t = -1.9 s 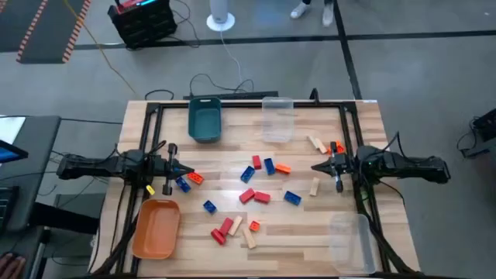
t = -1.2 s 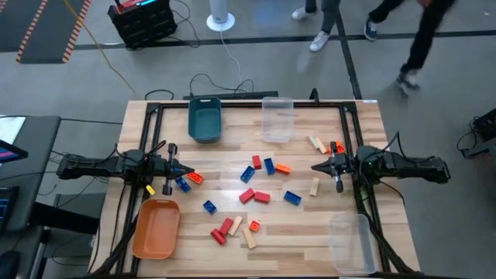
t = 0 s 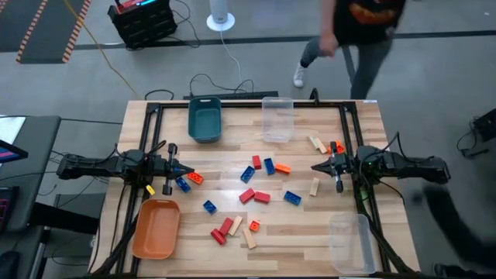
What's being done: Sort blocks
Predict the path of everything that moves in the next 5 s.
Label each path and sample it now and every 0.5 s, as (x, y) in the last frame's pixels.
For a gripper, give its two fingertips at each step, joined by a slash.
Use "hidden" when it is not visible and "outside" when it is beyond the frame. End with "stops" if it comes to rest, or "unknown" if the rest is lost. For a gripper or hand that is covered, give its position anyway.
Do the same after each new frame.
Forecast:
robot's left gripper: (194, 172)/(194, 172) (194, 171)/(194, 171) (195, 166)/(195, 166) (197, 172)/(197, 172) (198, 172)/(198, 180) (197, 173)/(195, 182) (196, 174)/(193, 182) (194, 174)/(192, 177) (204, 138)/(204, 142) (205, 120)/(206, 124) (205, 118)/(207, 128)
robot's right gripper: (311, 169)/(311, 169) (311, 169)/(311, 169) (311, 165)/(311, 165) (312, 157)/(312, 157) (302, 156)/(302, 156) (283, 170)/(283, 164) (268, 181)/(267, 166) (267, 178)/(267, 164) (264, 176)/(268, 164) (263, 178)/(266, 167) (264, 180)/(267, 169)

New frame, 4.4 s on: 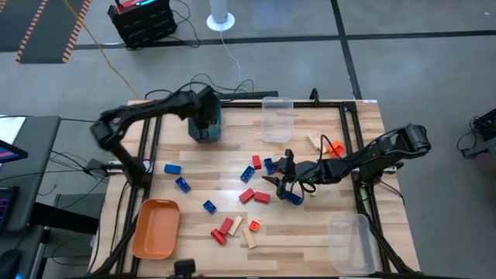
small blue toy brick: (209, 207) (209, 207) (209, 207) (209, 207) (209, 207) (209, 207) hidden hidden hidden (244, 146) (263, 127)
robot's left gripper: (205, 122)/(206, 125) (206, 119)/(208, 127) (207, 135)/(208, 146) (190, 173)/(187, 184) (186, 180)/(180, 189) (213, 193)/(206, 203) (214, 204)/(207, 213) (213, 201)/(207, 208) (213, 191)/(210, 197) (241, 150)/(240, 157) (265, 122)/(265, 128)
robot's right gripper: (262, 178)/(265, 167) (264, 180)/(267, 169) (266, 177)/(270, 167) (266, 178)/(271, 167) (266, 179)/(270, 168) (266, 180)/(270, 169) (266, 180)/(270, 169) (266, 180)/(270, 169) (270, 178)/(275, 167) (279, 178)/(284, 168) (281, 174)/(287, 165)

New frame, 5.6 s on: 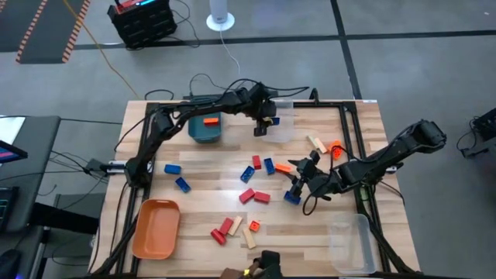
small blue toy brick: (274, 121) (273, 133) stops
blue toy brick: (247, 174) (247, 174) (247, 174) (247, 174) (236, 173) hidden hidden hidden hidden (272, 122) (274, 125)
robot's left gripper: (272, 118)/(272, 126) (254, 138)/(252, 147) (243, 159)/(245, 169) (245, 165)/(249, 177) (245, 164)/(249, 177) (237, 162)/(235, 176) (227, 165)/(222, 178) (226, 165)/(223, 170) (249, 143)/(248, 148) (271, 120)/(271, 125) (275, 121)/(274, 129)

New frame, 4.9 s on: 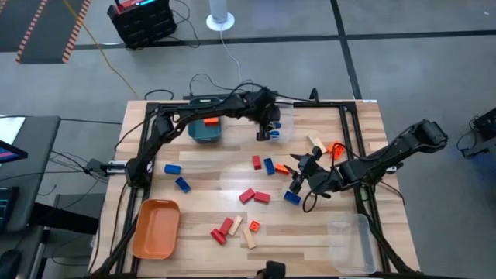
robot's left gripper: (275, 122)/(274, 128) (277, 146)/(272, 155) (287, 161)/(283, 171) (282, 163)/(279, 172) (234, 166)/(233, 174) (189, 170)/(187, 178) (186, 179)/(180, 190) (186, 181)/(180, 191) (186, 183)/(180, 191) (188, 184)/(184, 190) (208, 164)/(205, 170)
robot's right gripper: (284, 166)/(290, 157) (291, 167)/(297, 158) (300, 172)/(306, 164) (302, 176)/(309, 168) (296, 175)/(302, 166) (294, 167)/(301, 158) (292, 163)/(299, 155) stops

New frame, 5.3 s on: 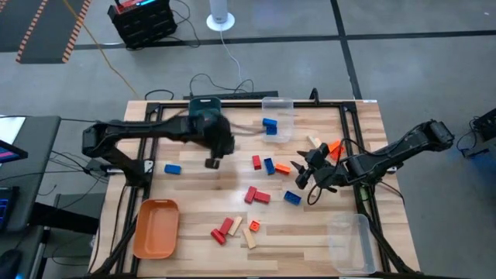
blue toy brick: hidden (252, 146) (258, 147) (258, 147) (266, 136) hidden hidden (282, 128) stops
robot's left gripper: (232, 147)/(230, 153) (257, 145)/(256, 152) (260, 145)/(259, 152) (260, 144)/(259, 152) (255, 134)/(255, 149) (241, 154)/(240, 167) (230, 159)/(231, 172) (229, 158)/(230, 171) stops
robot's right gripper: (290, 161)/(296, 153) (269, 157)/(274, 146) (250, 154)/(254, 140) (249, 151)/(251, 143) (255, 145)/(257, 138) (275, 118)/(279, 113) (272, 127)/(275, 120) (289, 127)/(295, 118) (302, 138)/(309, 132) (309, 142)/(312, 139) (303, 143)/(303, 142)

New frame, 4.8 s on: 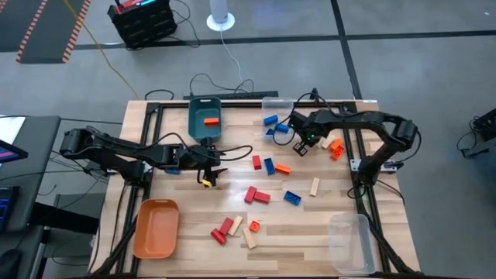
plain wooden block: (318, 143) (289, 153) (261, 163) hidden hidden hidden (341, 246) stops
robot's left gripper: (226, 156)/(227, 168) (236, 160)/(236, 173) (243, 159)/(244, 173) (240, 163)/(240, 176) (240, 162)/(240, 175) (239, 160)/(240, 174) (237, 162)/(238, 174) (235, 163)/(236, 175) (232, 165)/(232, 178) stops
robot's right gripper: (309, 142)/(309, 141) (275, 154)/(276, 153) (248, 166)/(248, 165) (303, 217)/(303, 216) (347, 240)/(348, 239) (347, 239)/(354, 232) (322, 192)/(329, 186) (320, 164)/(323, 154) (326, 152)/(325, 143) (327, 148)/(325, 139) (329, 148)/(327, 140)

